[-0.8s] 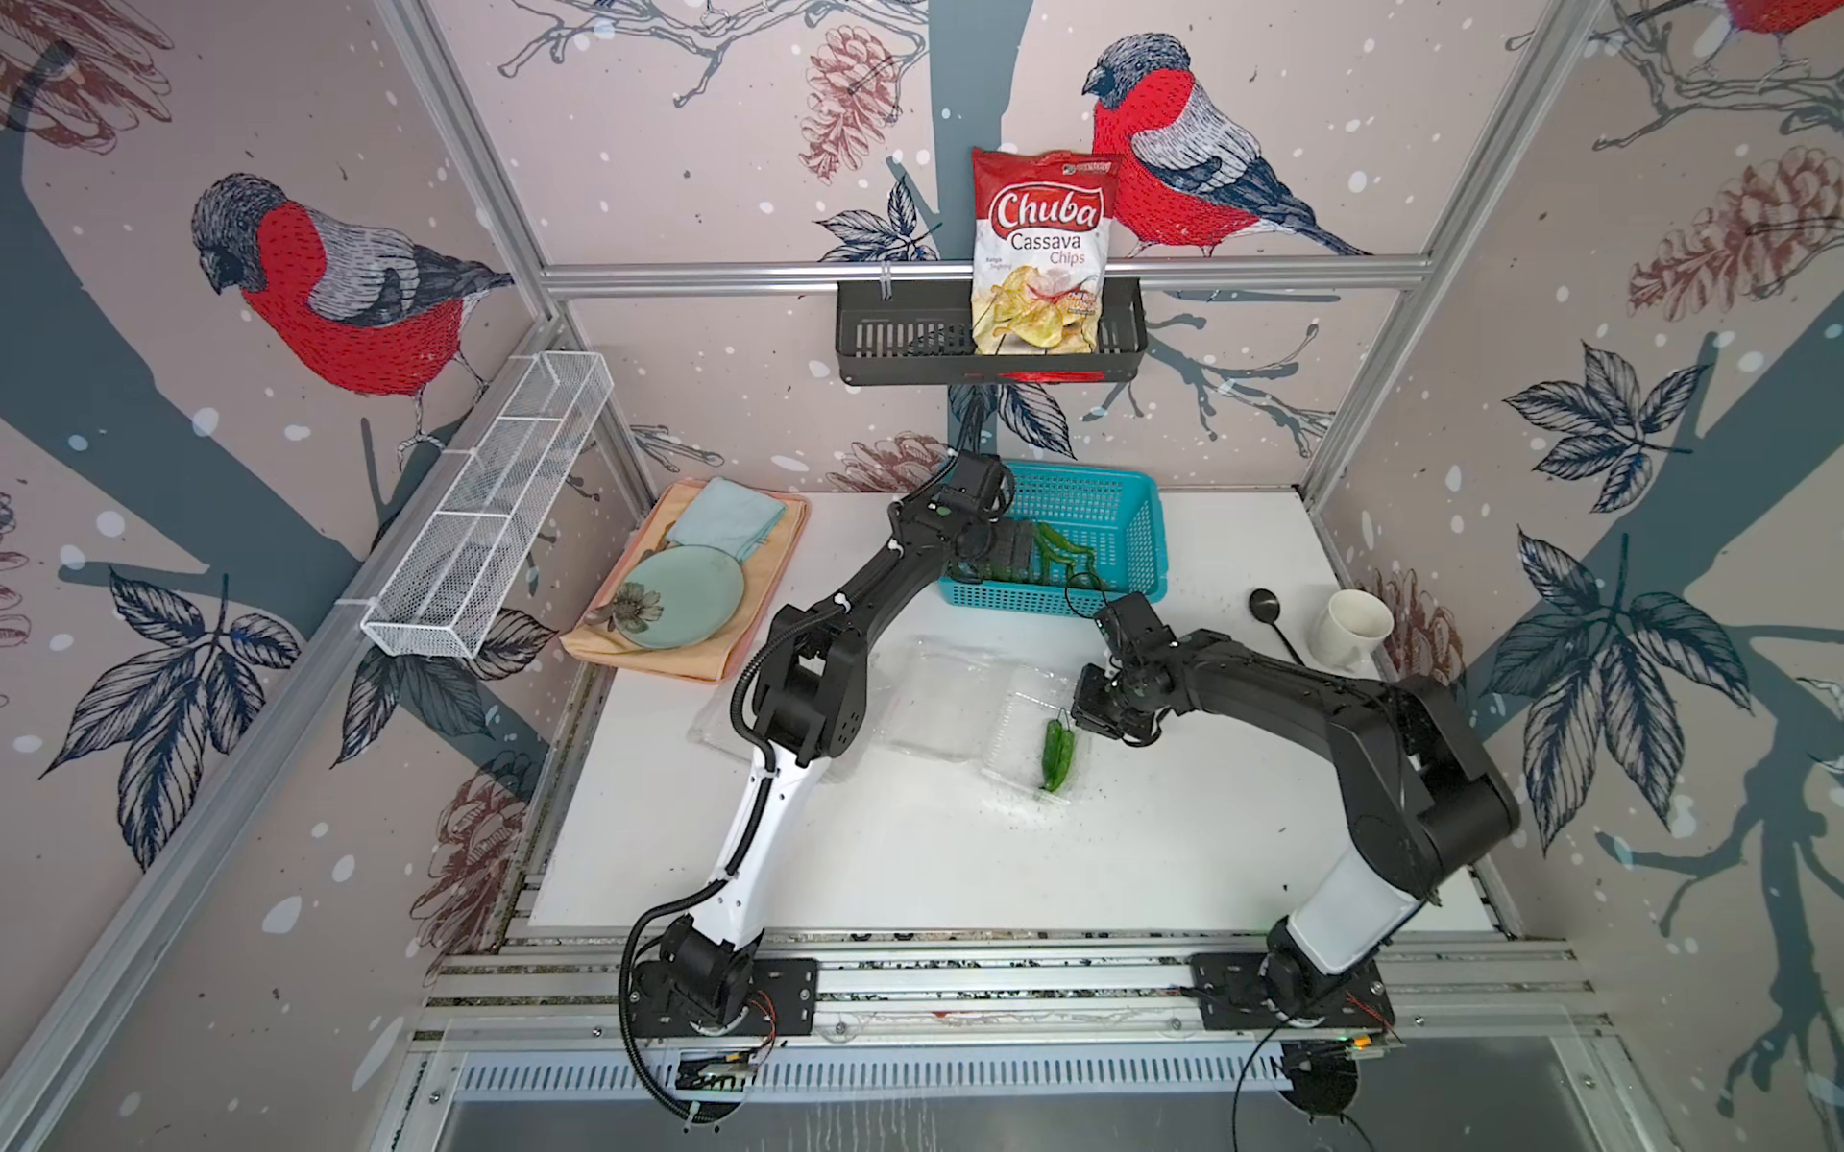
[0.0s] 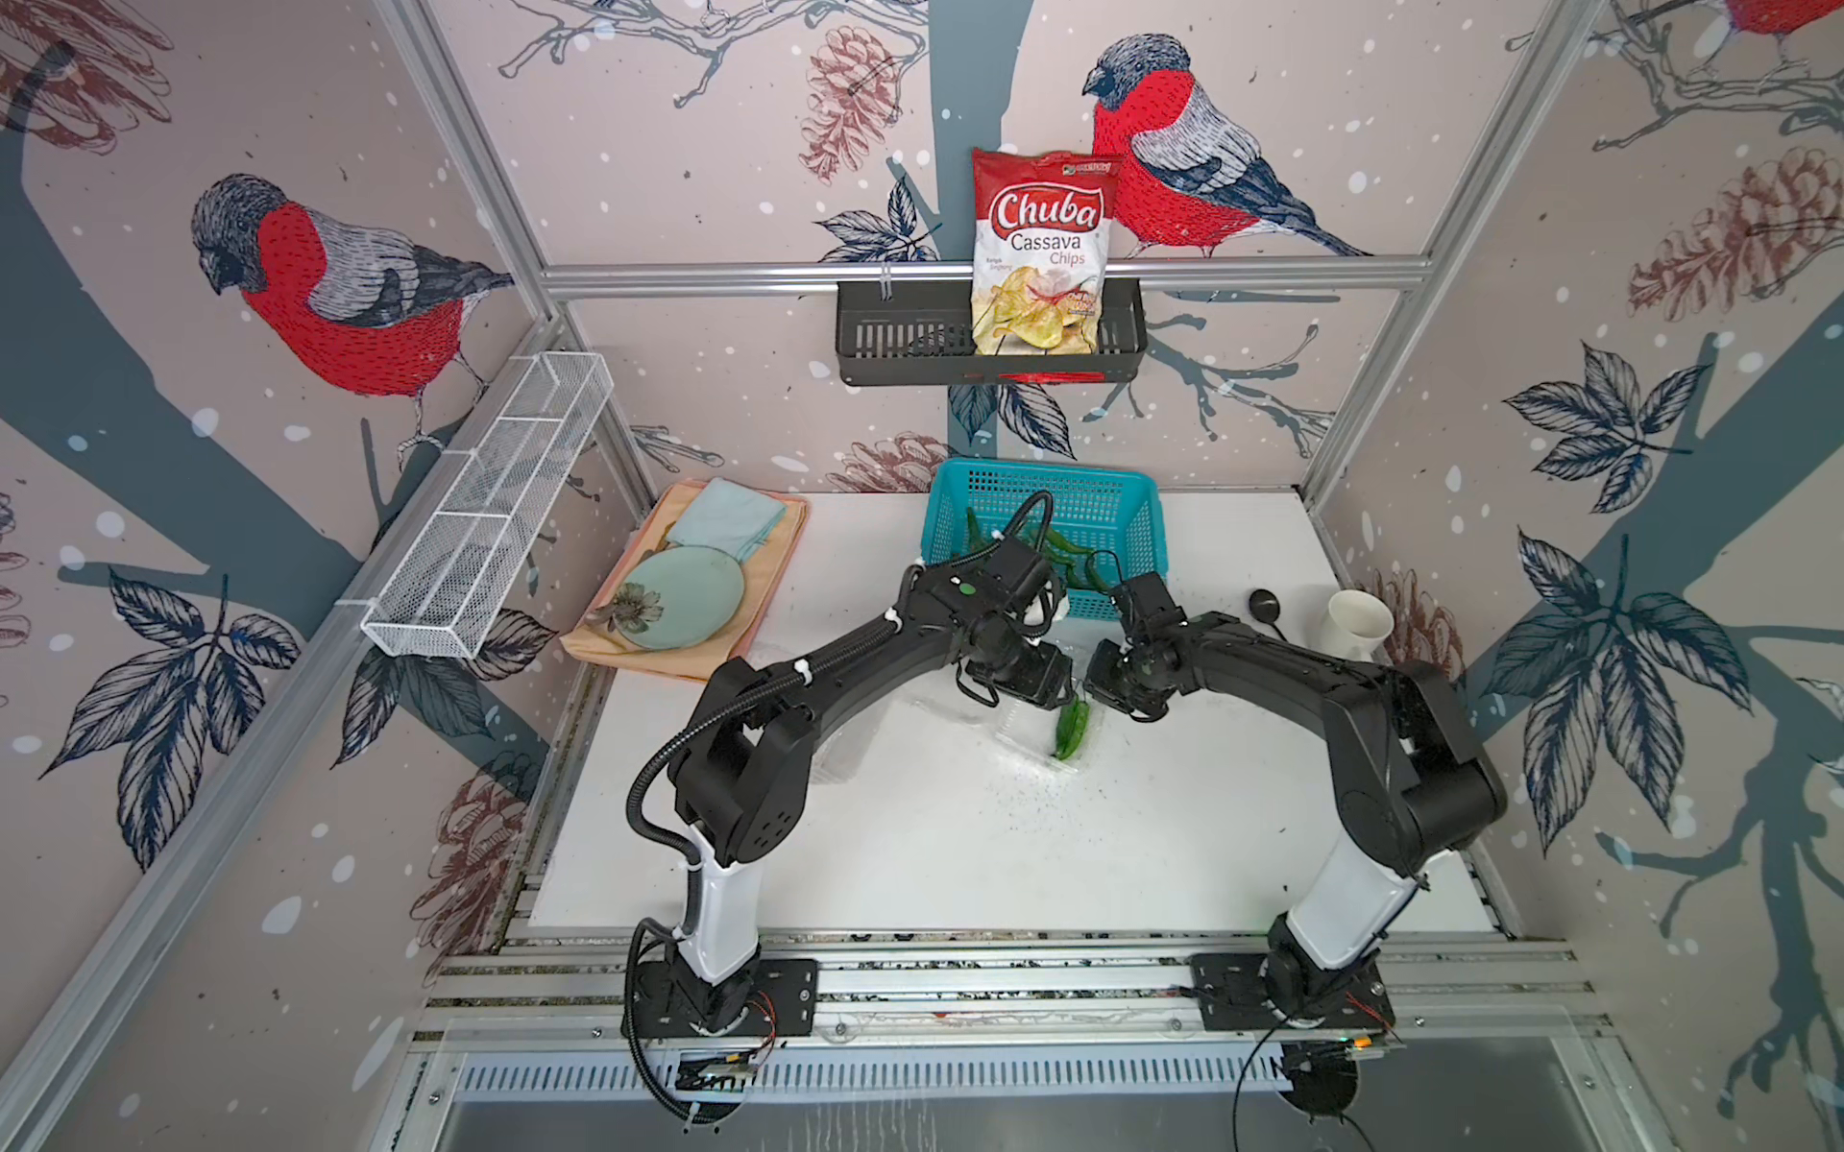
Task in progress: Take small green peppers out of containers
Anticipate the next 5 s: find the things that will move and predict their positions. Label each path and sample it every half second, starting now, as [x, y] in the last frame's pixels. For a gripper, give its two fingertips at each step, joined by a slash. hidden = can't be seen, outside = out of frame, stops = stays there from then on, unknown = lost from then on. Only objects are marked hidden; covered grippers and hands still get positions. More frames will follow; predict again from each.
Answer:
robot's left gripper: [1023, 683]/[1066, 699] [1032, 729]/[1059, 740] [1015, 719]/[1043, 734] [1031, 713]/[1064, 732] [1050, 717]/[1061, 722] [1051, 684]/[1056, 686] [1037, 679]/[1074, 700] [1040, 706]/[1073, 729] [1041, 703]/[1063, 719] [1058, 706]/[1068, 713] [1064, 693]/[1069, 696]

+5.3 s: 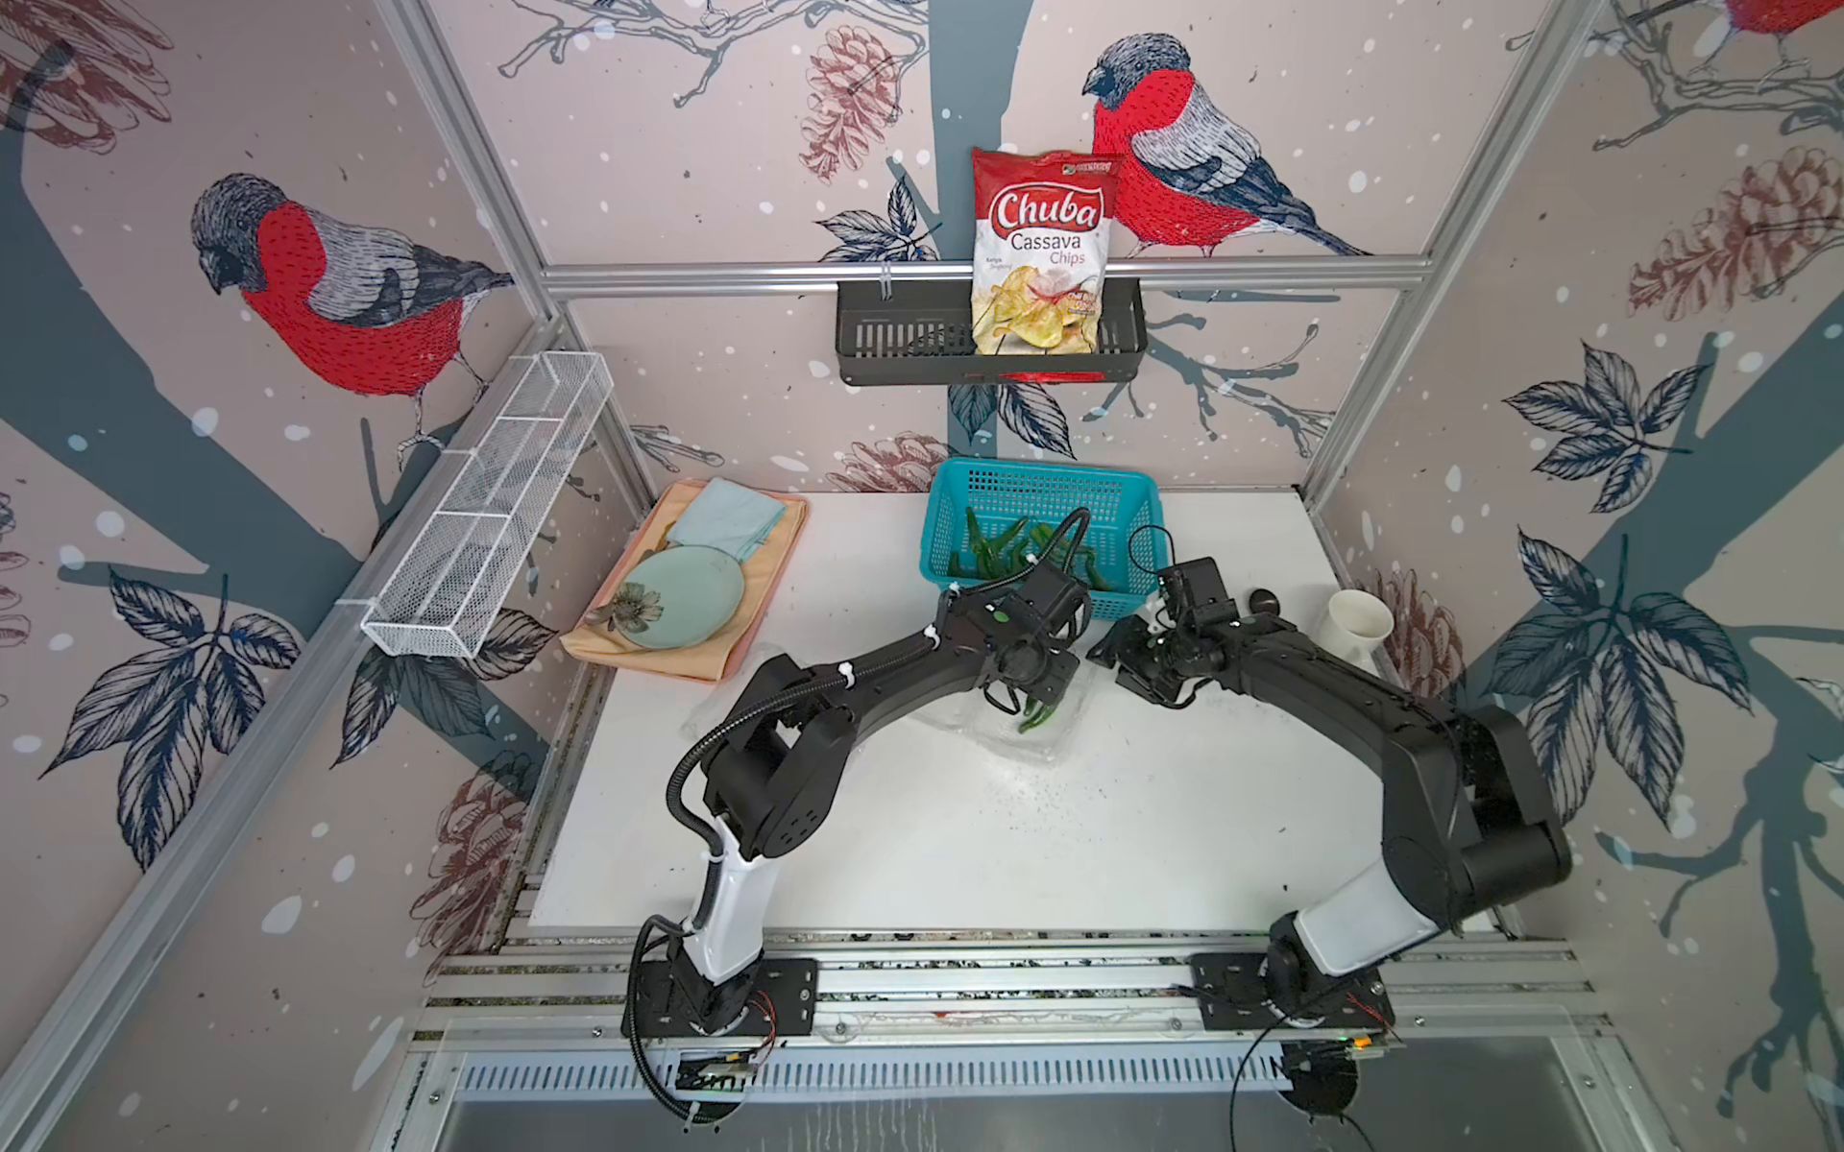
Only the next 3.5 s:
small green pepper: [1040, 708] [1037, 588] [1008, 559] stops
robot's left gripper: [1045, 671]/[1050, 674] [1024, 558]/[1029, 559] [1009, 516]/[1013, 516] [972, 544]/[1028, 543] [885, 511]/[948, 507] [718, 656]/[788, 648] [714, 671]/[785, 663] [712, 653]/[783, 645]
robot's right gripper: [1089, 655]/[1116, 677] [1112, 637]/[1138, 662] [1129, 661]/[1155, 687] [1135, 680]/[1163, 706] [1140, 663]/[1183, 693] [1216, 647]/[1269, 668] [1231, 660]/[1302, 679] [1225, 638]/[1297, 655]

